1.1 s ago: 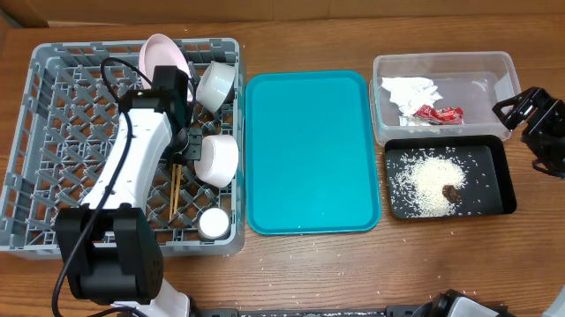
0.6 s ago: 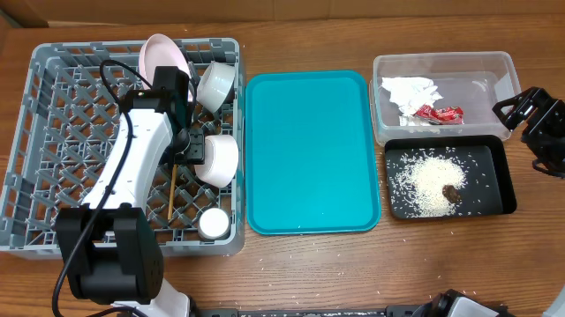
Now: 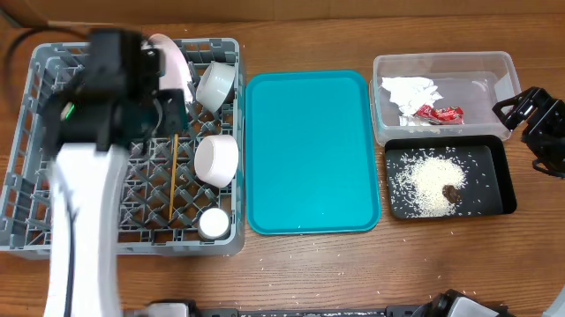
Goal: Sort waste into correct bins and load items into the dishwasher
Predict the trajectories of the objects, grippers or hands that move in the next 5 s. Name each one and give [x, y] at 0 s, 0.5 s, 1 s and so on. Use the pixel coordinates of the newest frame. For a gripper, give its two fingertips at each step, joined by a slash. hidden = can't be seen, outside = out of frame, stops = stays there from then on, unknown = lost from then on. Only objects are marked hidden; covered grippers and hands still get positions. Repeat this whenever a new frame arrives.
robot's left gripper: [153, 116]/[183, 113] [115, 141]/[176, 134] [124, 134]/[183, 127] [136, 128]/[191, 121] [148, 126]/[199, 119] [155, 128]/[204, 121] [156, 128]/[205, 121] [156, 128]/[205, 121] [156, 128]/[205, 121] [144, 111]/[197, 104] [125, 134]/[183, 132]
robot's right gripper: [494, 108]/[528, 140] [494, 108]/[528, 140] [494, 108]/[528, 140] [422, 127]/[475, 132] [426, 123]/[484, 121] [408, 155]/[456, 148] [404, 178]/[449, 169] [401, 183]/[445, 175] stops

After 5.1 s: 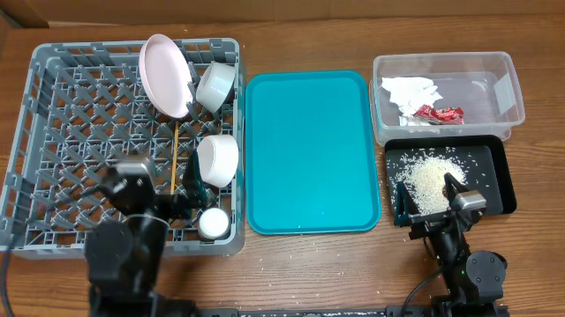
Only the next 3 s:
robot's left gripper: [137, 152]/[192, 151] [152, 177]/[203, 179] [161, 183]/[210, 187] stops

